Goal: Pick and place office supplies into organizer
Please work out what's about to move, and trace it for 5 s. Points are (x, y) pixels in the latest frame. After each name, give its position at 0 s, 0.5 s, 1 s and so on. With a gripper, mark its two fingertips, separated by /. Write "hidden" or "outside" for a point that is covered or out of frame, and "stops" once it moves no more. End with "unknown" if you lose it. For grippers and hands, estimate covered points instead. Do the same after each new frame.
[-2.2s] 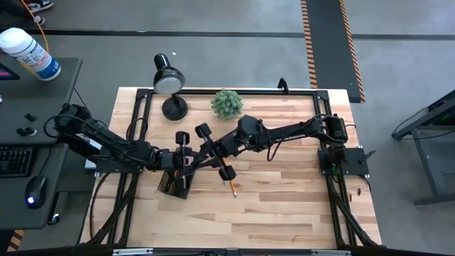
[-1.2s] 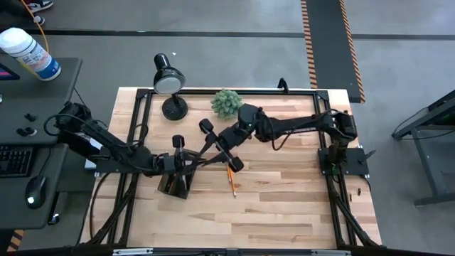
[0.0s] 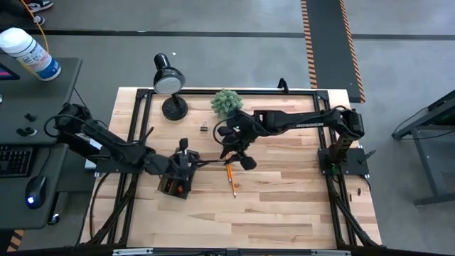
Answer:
robot's left gripper: (209, 163)/(209, 163) (212, 154)/(212, 154) (221, 156)/(221, 156) (227, 157)/(227, 162) (225, 151)/(225, 158) (226, 154)/(226, 161) (231, 156)/(231, 163) stops
robot's right gripper: (223, 165)/(220, 160) (240, 160)/(239, 155) (246, 152)/(246, 147) stops

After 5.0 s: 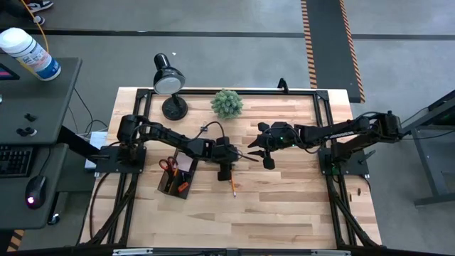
black pen: (220, 161) (220, 161) (220, 160) hidden hidden hidden hidden hidden hidden (171, 178) (169, 181)
robot's left gripper: (234, 158)/(234, 165) (234, 161)/(234, 161) (233, 160)/(233, 161) (234, 160)/(234, 161) (218, 153)/(218, 153) (198, 149)/(199, 150) (189, 151)/(189, 152) (186, 158)/(186, 158) (180, 163)/(180, 163) (177, 166)/(177, 166) (178, 171)/(178, 171)

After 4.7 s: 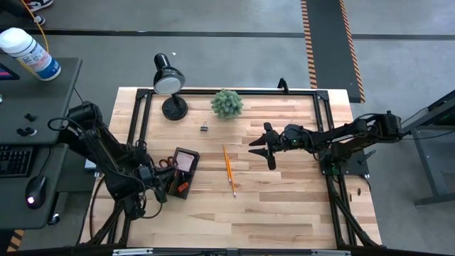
robot's left gripper: (176, 168)/(177, 169) (179, 172)/(179, 172) (178, 170)/(179, 174) (173, 161)/(175, 167) (173, 144)/(177, 149) (175, 144)/(179, 150) (186, 163)/(188, 170) (190, 174)/(191, 182) stops
robot's right gripper: (248, 151)/(248, 146) (248, 151)/(247, 145) (248, 151)/(247, 145) (248, 150)/(247, 145) (247, 156)/(247, 151) (237, 179)/(237, 173) (239, 190)/(241, 185) (227, 202)/(230, 197) (229, 204)/(232, 199) (232, 200)/(235, 195) (231, 194)/(235, 190)

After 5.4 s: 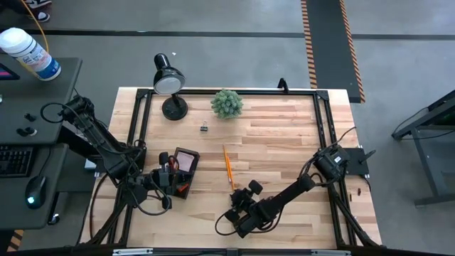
orange pencil: (232, 178) (219, 183) (223, 180) (230, 176) stops
orange pencil: (227, 164) (195, 194) (194, 206) stops
robot's right gripper: (233, 194)/(236, 190) (235, 194)/(235, 194) (234, 190)/(234, 190) (233, 189)/(233, 189) (238, 195)/(238, 195) (269, 192)/(269, 192) (254, 195)/(254, 195) (239, 199)/(239, 199) (241, 205)/(242, 203) (235, 201)/(241, 194) (234, 199)/(239, 193)

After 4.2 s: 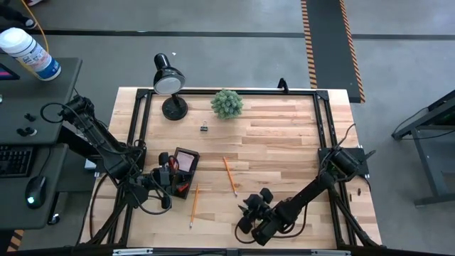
orange pencil: (230, 176) (230, 176) (230, 176) (227, 178) (225, 179) (223, 180) (224, 175) (225, 170) (221, 169) (214, 171) (210, 175)
robot's left gripper: (189, 175)/(190, 182) (189, 175)/(190, 182) (189, 175)/(190, 182) (189, 175)/(190, 182) (189, 175)/(190, 182) (189, 175)/(190, 182) (189, 175)/(190, 182) (192, 179)/(192, 186) (195, 180)/(194, 188) (204, 172)/(203, 179) (202, 178)/(200, 186)
robot's right gripper: (239, 205)/(243, 200) (234, 199)/(239, 192) (234, 197)/(238, 191) (235, 195)/(237, 192) (236, 193)/(236, 193) (237, 192)/(237, 192) (239, 187)/(239, 187) (243, 184)/(243, 184) (240, 185)/(240, 185) (235, 186)/(235, 186) (232, 190)/(232, 190)

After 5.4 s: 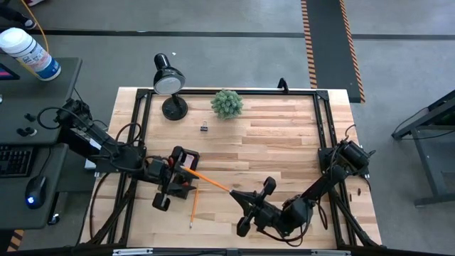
orange pencil: (206, 179) (206, 181) (204, 183) (200, 181) (196, 179) (195, 179) (195, 179) (198, 175) (188, 172) (175, 171) (163, 174)
robot's left gripper: (198, 180)/(196, 189) (198, 180)/(196, 188) (195, 179)/(192, 188) (190, 176)/(188, 185) (190, 174)/(187, 184) (191, 172)/(189, 179) (191, 175)/(191, 176) (197, 175)/(197, 175) (189, 173)/(189, 173) (179, 171)/(179, 171) (167, 172)/(167, 173)
robot's right gripper: (231, 192)/(231, 192) (231, 192)/(231, 192) (230, 195)/(230, 195) (227, 192)/(227, 192) (221, 189)/(221, 189) (220, 190)/(220, 190) (220, 190)/(220, 189) (226, 196)/(232, 186) (234, 198)/(242, 188) (231, 191)/(238, 183) (224, 190)/(229, 182)

